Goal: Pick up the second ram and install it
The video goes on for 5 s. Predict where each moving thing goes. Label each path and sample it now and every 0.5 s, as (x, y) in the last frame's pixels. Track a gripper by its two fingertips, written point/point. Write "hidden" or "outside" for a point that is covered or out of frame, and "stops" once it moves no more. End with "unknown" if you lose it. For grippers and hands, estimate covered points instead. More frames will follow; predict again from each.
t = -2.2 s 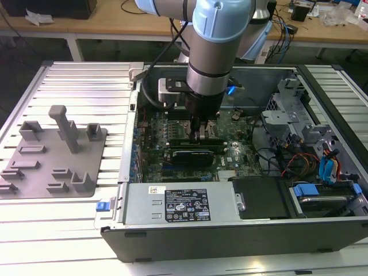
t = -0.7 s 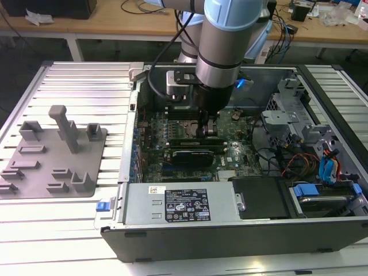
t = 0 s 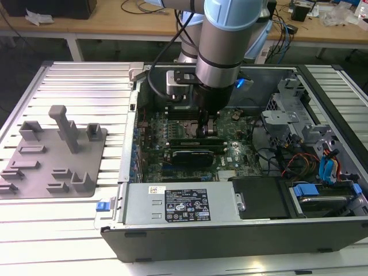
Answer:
gripper: (195, 145)/(195, 145) (195, 145)/(195, 145) (195, 144)/(195, 144) (200, 144)/(200, 144) (211, 144)/(211, 144) (216, 144)/(216, 144) stops

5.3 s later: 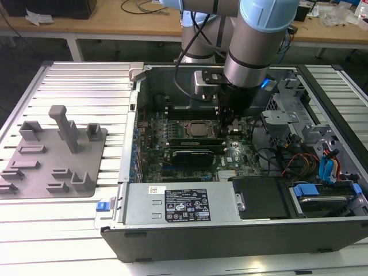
gripper: (216, 144)/(216, 144) (207, 144)/(207, 144) (195, 144)/(195, 144) (183, 144)/(183, 144) (181, 145)/(181, 145) (181, 147)/(181, 147) (181, 147)/(181, 147) (181, 148)/(181, 148) (181, 148)/(181, 148) (181, 143)/(181, 143) (182, 140)/(182, 140)

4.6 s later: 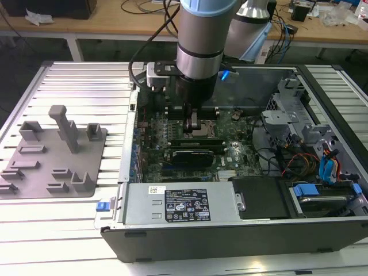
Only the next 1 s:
gripper: (181, 141)/(181, 141) (184, 140)/(184, 140) (196, 140)/(196, 140)

